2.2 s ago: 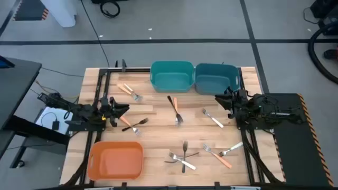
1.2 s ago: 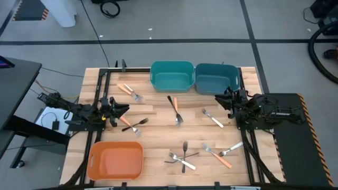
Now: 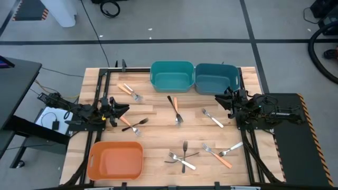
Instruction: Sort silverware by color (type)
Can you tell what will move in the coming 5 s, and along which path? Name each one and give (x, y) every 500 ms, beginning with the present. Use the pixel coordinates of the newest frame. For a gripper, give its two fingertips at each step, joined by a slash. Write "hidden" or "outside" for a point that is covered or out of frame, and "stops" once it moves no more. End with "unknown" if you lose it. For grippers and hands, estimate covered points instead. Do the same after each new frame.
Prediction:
robot's left gripper: (129, 105)/(130, 108) (129, 105)/(130, 107) (129, 104)/(129, 107) (128, 102)/(129, 104) (124, 96)/(124, 96) (118, 90)/(118, 91) (107, 82)/(106, 83) (100, 75)/(100, 77) (105, 78)/(106, 81) stops
robot's right gripper: (215, 98)/(215, 96) (215, 98)/(215, 96) (215, 98)/(215, 95) (218, 94)/(217, 92) (220, 89)/(219, 88) (219, 88)/(219, 86) (226, 77)/(226, 74) (209, 85)/(211, 83) (210, 113)/(212, 110) (210, 119)/(212, 117) (209, 119)/(211, 116)

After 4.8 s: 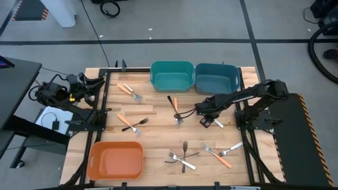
white-handled fork: (213, 118) (212, 120) (211, 121) (210, 122) hidden hidden (175, 80) (170, 86) stops
robot's left gripper: (105, 78)/(106, 81) (105, 78)/(106, 81) (105, 78)/(106, 81) (105, 79)/(107, 82) (105, 79)/(106, 82) (105, 79)/(106, 82) (105, 79)/(106, 82) (105, 79)/(106, 82) (113, 84)/(115, 89) (132, 94)/(134, 99) (144, 102)/(145, 106)
robot's right gripper: (209, 119)/(212, 117) (210, 120)/(212, 117) (210, 119)/(210, 119) (206, 121)/(206, 121) (190, 112)/(190, 112) (173, 65)/(173, 65) (173, 78)/(173, 78) (173, 75)/(174, 72) (182, 62)/(184, 58) (187, 62)/(190, 58) (187, 74)/(189, 71)

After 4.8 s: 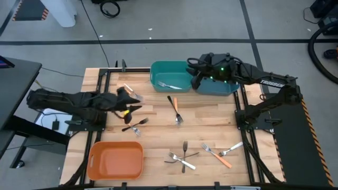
orange-handled fork: (129, 125) (129, 125) (129, 125) (129, 125) (129, 125) (129, 125) (129, 124) (131, 123) (140, 117) hidden (110, 166)
robot's left gripper: (141, 102)/(143, 106) (142, 102)/(144, 105) (131, 102)/(135, 102) (126, 114)/(131, 113) (126, 124)/(130, 122) (128, 126)/(132, 123) (127, 125)/(131, 123) (129, 123)/(131, 122) (138, 112)/(140, 112) (134, 128)/(135, 130) (109, 156)/(109, 159)
robot's right gripper: (186, 70)/(188, 66) (192, 80)/(194, 76) (195, 82)/(197, 78) (196, 81)/(198, 77) (197, 78)/(198, 74) (197, 76)/(199, 73) (198, 78)/(200, 75) (198, 78)/(200, 74) (200, 75)/(201, 71) (201, 72)/(204, 69) (199, 74)/(202, 72)

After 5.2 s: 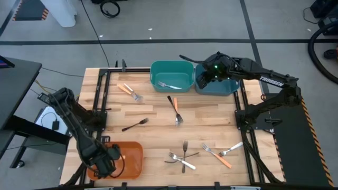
orange-handled fork: (110, 166) (126, 160) stops
black fork: (175, 109) (175, 109) (175, 109) (175, 109) (175, 109) (177, 111) (179, 112) (179, 113) (179, 116) stops
orange-handled fork: (176, 111) (176, 111) (176, 111) (176, 111) (176, 111) (178, 112) (181, 111) (182, 110) (182, 110) hidden (184, 109)
robot's left gripper: (107, 157)/(106, 160) (110, 153)/(109, 157) (118, 140)/(119, 144) (132, 119)/(134, 121) (141, 109)/(143, 111) stops
robot's right gripper: (197, 78)/(200, 76) (194, 90)/(196, 88) (176, 102)/(178, 100) (172, 104)/(174, 102) (171, 107)/(173, 105) (171, 108)/(174, 106) (173, 108)/(174, 106) (173, 108)/(174, 107) (176, 112)/(178, 110) (179, 116)/(180, 113) (180, 116)/(181, 114)

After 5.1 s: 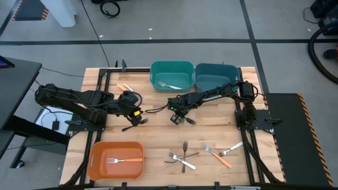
black fork: (182, 116) (183, 114) (187, 94) (198, 54) (204, 48) (214, 66) (215, 79) (212, 84) stops
orange-handled fork: (184, 109) (187, 110) (191, 110) stops
robot's left gripper: (141, 109)/(143, 112) (141, 109)/(144, 111) (147, 90)/(150, 92) (137, 48)/(140, 49) (132, 42)/(135, 44) (129, 40)/(133, 41) (127, 39)/(131, 39) (130, 41)/(134, 42) (139, 51)/(142, 52) (142, 76)/(144, 79) (143, 91)/(144, 94)
robot's right gripper: (180, 115)/(180, 115) (181, 115)/(181, 115) (179, 95)/(179, 95) (197, 48)/(198, 48) (203, 44)/(203, 44) (212, 63)/(212, 63) (214, 78)/(214, 77) (216, 76)/(217, 74) (212, 69)/(214, 67) (201, 89)/(203, 88) (198, 102)/(200, 101)

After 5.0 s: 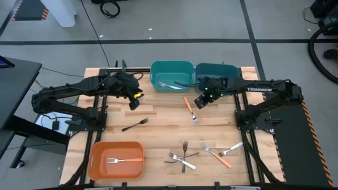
orange-handled fork: (217, 156) (217, 156) (217, 156) (217, 156) (217, 156) (217, 156) (217, 156) (215, 153) (202, 133) (183, 93) (177, 84)
robot's left gripper: (143, 91)/(144, 94) (142, 92)/(144, 96) (145, 97)/(147, 100) (151, 94)/(153, 97) (152, 94)/(153, 97) (151, 94)/(153, 97) (151, 94)/(153, 97) (151, 94)/(153, 98) (152, 94)/(154, 97) (166, 90)/(168, 93) (173, 90)/(176, 92)
robot's right gripper: (198, 102)/(200, 101) (187, 103)/(189, 102) (189, 105)/(191, 104) (213, 136)/(215, 134) (213, 146)/(214, 143) (214, 157)/(215, 154) (215, 155)/(216, 153) (213, 151)/(213, 151) (200, 135)/(201, 135) (178, 88)/(178, 88) (176, 85)/(176, 85)

